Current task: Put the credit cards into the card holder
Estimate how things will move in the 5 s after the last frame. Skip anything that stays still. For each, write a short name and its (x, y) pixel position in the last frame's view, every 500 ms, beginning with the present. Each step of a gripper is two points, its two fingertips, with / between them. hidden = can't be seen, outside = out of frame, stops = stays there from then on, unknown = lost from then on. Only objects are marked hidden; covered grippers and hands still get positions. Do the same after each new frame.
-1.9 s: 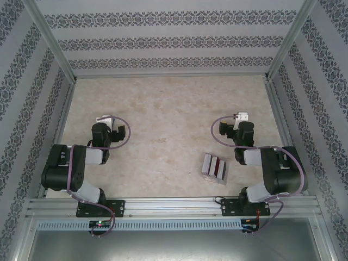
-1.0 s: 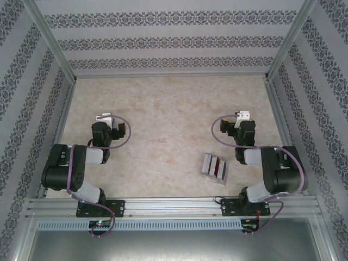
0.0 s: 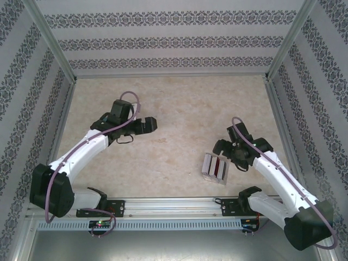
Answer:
clear rack of credit cards: (215, 169) (204, 160) (192, 151) (182, 144) (176, 139) (170, 134) (165, 129) (162, 126) (162, 126) (163, 123) (165, 120)
robot's left gripper: (138, 127)/(155, 125) (140, 133)/(156, 130) (139, 134)/(155, 131) (141, 137)/(156, 131) (145, 140)/(160, 134) (141, 134)/(155, 127) (135, 134)/(148, 126) (145, 139)/(155, 131) (145, 128)/(156, 120) (153, 118)/(161, 110) (167, 105)/(176, 98)
robot's right gripper: (219, 150)/(237, 160) (207, 160)/(222, 172) (197, 145)/(209, 157) (187, 122)/(198, 133) (189, 151)/(201, 162) (175, 129)/(183, 143) (161, 104)/(169, 116) (179, 107)/(188, 118) (172, 124)/(184, 132) (163, 126)/(174, 131) (156, 131)/(169, 134)

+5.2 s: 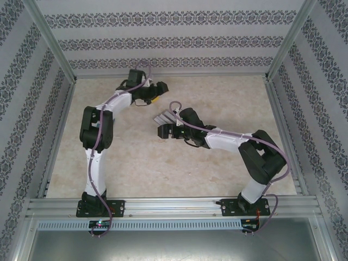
clear rack of credit cards: (166, 119) (164, 115) (162, 111) stops
teal folding card holder: (105, 127) (105, 127) (105, 127) (105, 127) (116, 126) (138, 142) (148, 153) (148, 153) (149, 157) (150, 158) (152, 159)
robot's left gripper: (159, 98)/(168, 91) (122, 103)/(136, 93) (104, 125)/(119, 113) (97, 130)/(111, 119) (106, 127)/(117, 118) (143, 144)/(156, 137) (131, 148)/(144, 142) (131, 159)/(139, 155) (136, 158)/(140, 155) (156, 143)/(163, 141) (134, 157)/(144, 153)
robot's right gripper: (159, 131)/(173, 131) (163, 139)/(169, 136) (141, 123)/(149, 118) (143, 128)/(153, 120) (157, 131)/(169, 124) (168, 127)/(180, 123) (168, 137)/(178, 136) (152, 144)/(158, 145) (156, 156)/(159, 156) (162, 163)/(168, 163) (158, 162)/(164, 160)

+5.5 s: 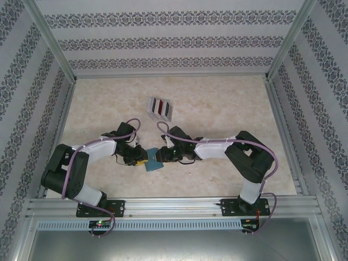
teal folding card holder: (153, 159) (157, 154) (159, 152) (165, 153) (172, 154) (171, 154) (171, 154) (175, 154) (179, 153) (184, 154) (183, 154)
robot's left gripper: (145, 162)/(148, 161) (152, 152)/(152, 152) (153, 152)/(153, 152) (153, 154)/(155, 153) (161, 151)/(171, 145) (163, 151)/(173, 146) (166, 150)/(171, 147) (168, 146)/(168, 146) (161, 150)/(161, 150) (156, 157)/(160, 156) (155, 156)/(162, 154)
robot's right gripper: (157, 159)/(161, 159) (160, 156)/(168, 154) (161, 152)/(166, 151) (173, 152)/(174, 151) (180, 147)/(180, 147) (179, 149)/(179, 149) (178, 147)/(179, 147) (188, 149)/(188, 149) (196, 148)/(205, 148) (187, 152)/(199, 150) (181, 157)/(193, 157)

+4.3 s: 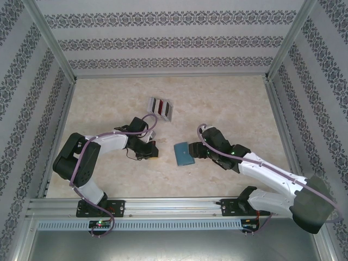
teal folding card holder: (184, 154) (184, 154) (182, 154) (177, 151) (174, 147) (173, 146) (170, 148) (171, 149) (175, 150) hidden (171, 152)
robot's left gripper: (158, 157)/(158, 157) (155, 156)/(162, 154) (154, 157)/(161, 155) (162, 157)/(166, 155) (165, 157)/(167, 156) (167, 155)/(169, 153) (150, 145)/(156, 139) (147, 146)/(155, 139) (148, 146)/(155, 138) (149, 147)/(156, 139) (149, 144)/(157, 136)
robot's right gripper: (192, 147)/(203, 146) (182, 154)/(194, 154) (179, 158)/(189, 159) (175, 153)/(183, 156) (172, 147)/(179, 151) (172, 147)/(175, 150) (167, 155)/(169, 155) (170, 153)/(172, 153) (171, 152)/(177, 151) (161, 157)/(171, 153) (155, 154)/(165, 149)

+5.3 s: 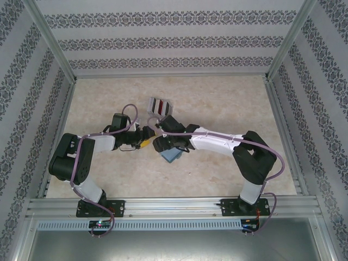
teal folding card holder: (170, 151) (170, 148) (170, 145) (172, 143) (174, 143) (174, 145) (171, 143) (170, 143) (171, 143) (170, 141) (169, 139)
robot's left gripper: (150, 141)/(157, 135) (148, 142)/(155, 137) (153, 136)/(158, 135) (161, 137)/(161, 137) (164, 146)/(164, 146) (164, 143)/(164, 143) (160, 143)/(160, 143) (159, 143)/(159, 143) (160, 144)/(160, 144) (159, 146)/(165, 143) (163, 145)/(166, 144)
robot's right gripper: (157, 145)/(167, 141) (160, 135)/(165, 134) (160, 132)/(163, 132) (161, 133)/(166, 134) (174, 140)/(183, 145) (177, 148)/(185, 153) (176, 141)/(186, 148) (170, 142)/(176, 147) (167, 141)/(174, 145) (157, 134)/(162, 138) (157, 134)/(162, 139)

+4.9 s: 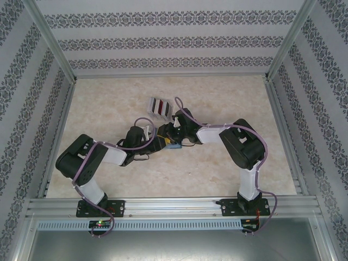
robot's left gripper: (162, 145)/(167, 143) (164, 144)/(165, 144) (165, 144)/(166, 144) (166, 144)/(167, 144) (166, 144)/(168, 144) (164, 144)/(170, 143) (158, 142)/(167, 141) (155, 144)/(164, 142) (155, 146)/(163, 144) (160, 145)/(160, 145) (160, 147)/(160, 147)
robot's right gripper: (157, 134)/(162, 139) (160, 134)/(167, 139) (164, 135)/(171, 140) (161, 133)/(167, 137) (161, 133)/(167, 137) (161, 134)/(167, 138) (160, 134)/(166, 138) (158, 131)/(163, 135) (154, 134)/(158, 137) (162, 128)/(167, 131) (166, 114)/(175, 116)

